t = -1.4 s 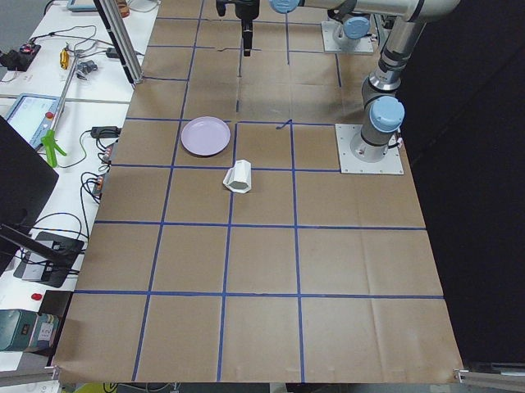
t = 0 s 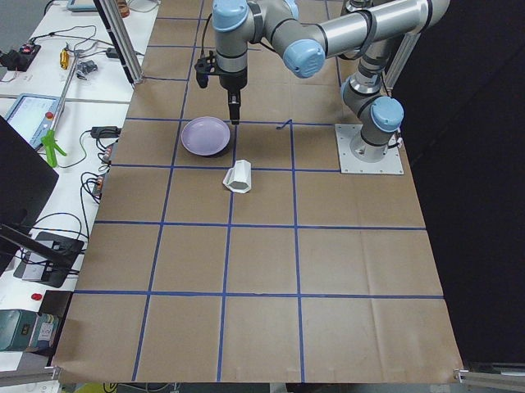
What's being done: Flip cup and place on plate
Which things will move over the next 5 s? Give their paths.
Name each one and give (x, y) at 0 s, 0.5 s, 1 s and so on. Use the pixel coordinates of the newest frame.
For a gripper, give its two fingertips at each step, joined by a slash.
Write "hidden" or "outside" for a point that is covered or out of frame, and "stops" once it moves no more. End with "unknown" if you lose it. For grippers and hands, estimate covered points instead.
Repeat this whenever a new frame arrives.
white faceted cup: (238, 177) (238, 177) (238, 177) (238, 177) (238, 177) (238, 177) (237, 176) (237, 168) (238, 149) (238, 131) (232, 112)
black robot gripper: (235, 125)/(235, 119) (237, 158)/(237, 151) (239, 179)/(240, 172) (241, 183)/(241, 180) (241, 177)/(242, 179) (242, 170)/(242, 178) (239, 167)/(239, 176) (236, 159)/(237, 166) (236, 142)/(237, 149) (237, 124)/(238, 131) (231, 104)/(232, 108)

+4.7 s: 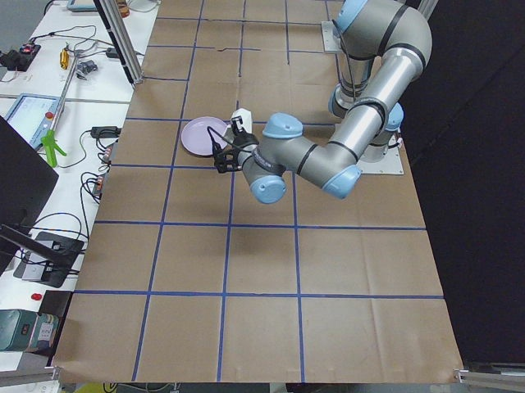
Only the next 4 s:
white faceted cup: (239, 125) (228, 106) (220, 103) (211, 101) (207, 109) (207, 125) stops
black robot gripper: (237, 119)/(238, 125) (228, 97)/(229, 101) (219, 94)/(220, 94) (209, 91)/(210, 88) (205, 99)/(206, 95) (206, 117)/(207, 112) (207, 121)/(209, 115) (216, 109)/(218, 103) (236, 82)/(237, 76)

